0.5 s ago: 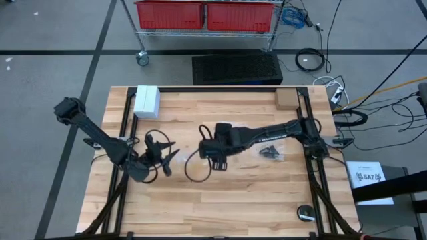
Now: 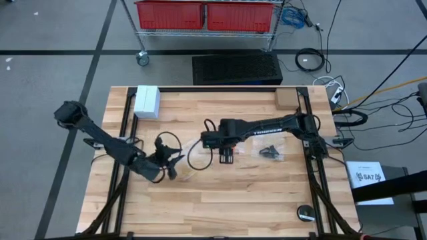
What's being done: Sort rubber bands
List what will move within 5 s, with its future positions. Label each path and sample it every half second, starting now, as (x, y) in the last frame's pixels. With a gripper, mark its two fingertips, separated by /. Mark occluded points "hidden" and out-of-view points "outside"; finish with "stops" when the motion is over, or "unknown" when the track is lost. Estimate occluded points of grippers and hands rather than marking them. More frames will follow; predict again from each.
clear bag of orange rubber bands: (228, 140) (227, 145) (226, 149) (225, 153) stops
clear bag of black rubber bands: (268, 145) (268, 145) (268, 145) (268, 145) (267, 146) (266, 147) (265, 149) (263, 151) stops
robot's left gripper: (181, 148)/(184, 155) (184, 153)/(184, 153) (184, 154)/(184, 154) (188, 154)/(188, 155) (186, 163)/(186, 163) (180, 157)/(180, 157) (182, 155)/(182, 155) (181, 151)/(181, 151) (179, 137)/(179, 137) (171, 131)/(171, 131) (165, 130)/(165, 130)
robot's right gripper: (222, 147)/(222, 137) (225, 138)/(225, 137) (228, 144)/(228, 144) (223, 156)/(223, 156) (239, 155)/(239, 155) (259, 145)/(259, 145) (259, 154)/(259, 154) (259, 150)/(259, 150) (253, 140)/(253, 140) (270, 131)/(270, 131) (273, 126)/(273, 126)

